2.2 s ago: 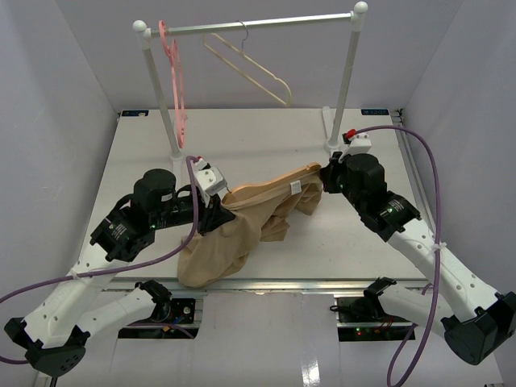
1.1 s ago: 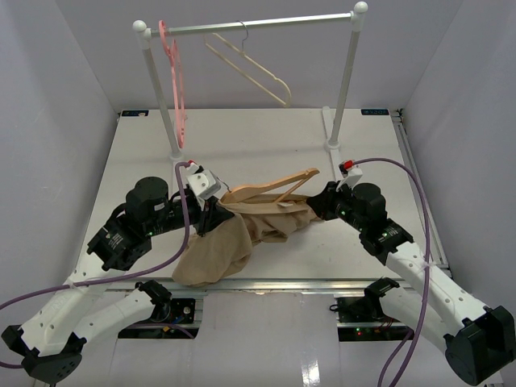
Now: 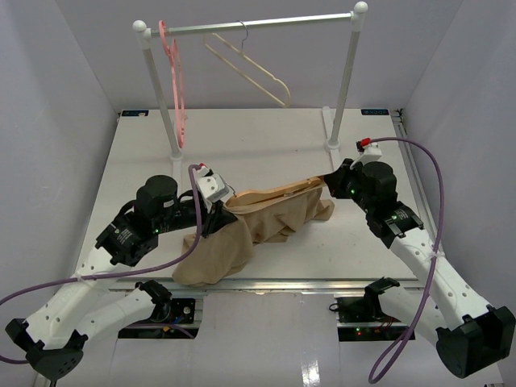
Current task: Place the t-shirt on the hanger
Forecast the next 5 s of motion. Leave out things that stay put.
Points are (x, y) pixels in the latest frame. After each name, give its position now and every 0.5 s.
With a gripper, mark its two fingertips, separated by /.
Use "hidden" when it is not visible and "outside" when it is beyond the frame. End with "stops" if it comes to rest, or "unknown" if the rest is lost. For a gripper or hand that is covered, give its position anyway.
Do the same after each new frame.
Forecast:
tan t-shirt: (244, 229) (248, 233) (248, 246) (254, 248) (260, 250) (265, 252) (268, 247) (270, 240) stops
wooden hanger: (252, 211) (257, 214) (262, 226) (266, 230) (269, 234) (276, 237) (287, 231) (295, 220) (302, 222) (307, 226) (307, 230)
robot's left gripper: (235, 212)/(237, 216) (245, 213)/(247, 217) (254, 227)/(255, 231) (256, 236)/(256, 240) (258, 231)/(259, 235) (244, 200)/(250, 208) (227, 197)/(235, 204) (211, 197)/(222, 208) (197, 191)/(214, 201) (194, 185)/(212, 195) (199, 182)/(199, 182)
robot's right gripper: (327, 177)/(327, 177) (308, 173)/(308, 173) (271, 217)/(276, 207) (260, 225)/(262, 211) (260, 225)/(260, 222) (281, 220)/(282, 217) (286, 220)/(287, 217) (298, 199)/(299, 196) (308, 201)/(309, 198) (314, 207)/(316, 204) (317, 206)/(319, 203)

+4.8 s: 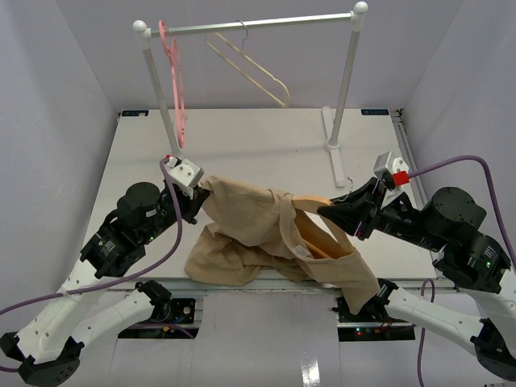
tan t-shirt: (274, 240) (272, 241) (269, 240) (276, 246) (279, 241) (279, 251) (271, 257) (264, 258) (260, 258) (260, 260) (258, 263)
wooden hanger: (308, 227) (306, 234) (303, 238) (306, 234) (298, 215) (290, 225) (275, 231) (267, 231) (264, 228) (261, 230) (260, 238)
robot's left gripper: (208, 190)/(208, 190) (187, 173)/(187, 173) (174, 162)/(174, 162) (180, 167)/(193, 169) (182, 156)/(200, 164) (239, 182)/(247, 200) (263, 200)/(265, 217) (267, 219)/(267, 221) (261, 214)/(261, 217) (258, 219)/(258, 222) (257, 230)/(257, 233)
robot's right gripper: (317, 207)/(318, 204) (312, 213)/(314, 211) (306, 226)/(308, 223) (308, 232)/(309, 229) (301, 182)/(303, 179) (288, 210)/(289, 207) (272, 213)/(273, 210) (265, 214)/(266, 211) (281, 232)/(285, 213) (280, 212)/(286, 181) (261, 215)/(260, 179)

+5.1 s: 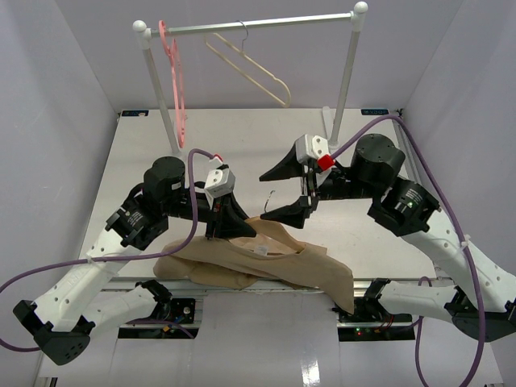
tan t-shirt: (258, 264) (259, 261) (261, 254) (261, 252) (257, 259) (256, 264) (257, 265) (258, 258) (272, 248) (288, 232) (294, 202)
wooden hanger: (260, 239) (259, 233) (260, 222) (260, 218) (258, 228) (256, 235) (257, 237) (265, 228) (293, 218) (321, 194) (322, 135)
robot's left gripper: (257, 230)/(257, 233) (257, 224)/(257, 227) (258, 208)/(258, 211) (257, 206)/(258, 208) (257, 217)/(258, 220) (251, 227)/(251, 230) (253, 230)/(253, 233) (262, 212)/(263, 224) (253, 179)/(264, 194) (248, 199)/(265, 209) (246, 208)/(262, 218)
robot's right gripper: (260, 215)/(259, 180) (261, 204)/(269, 170) (254, 176)/(269, 156) (255, 172)/(263, 163) (260, 185)/(260, 185) (273, 223)/(278, 198) (272, 239)/(273, 221) (277, 230)/(278, 227) (307, 219)/(309, 217) (334, 192)/(337, 191) (329, 127)/(332, 126)

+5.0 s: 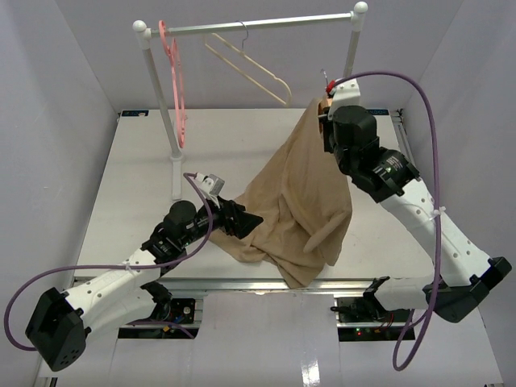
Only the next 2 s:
tan t-shirt: (294, 202) (312, 153) (308, 149) stops
wooden hanger: (322, 135) (335, 71) (324, 75) stops
robot's left gripper: (246, 208)/(262, 218) (244, 218)/(262, 232) (247, 221)/(263, 235) stops
robot's right gripper: (329, 127)/(333, 126) (336, 67)/(340, 67) (325, 71)/(328, 71) (331, 69)/(334, 69) (324, 89)/(355, 88)

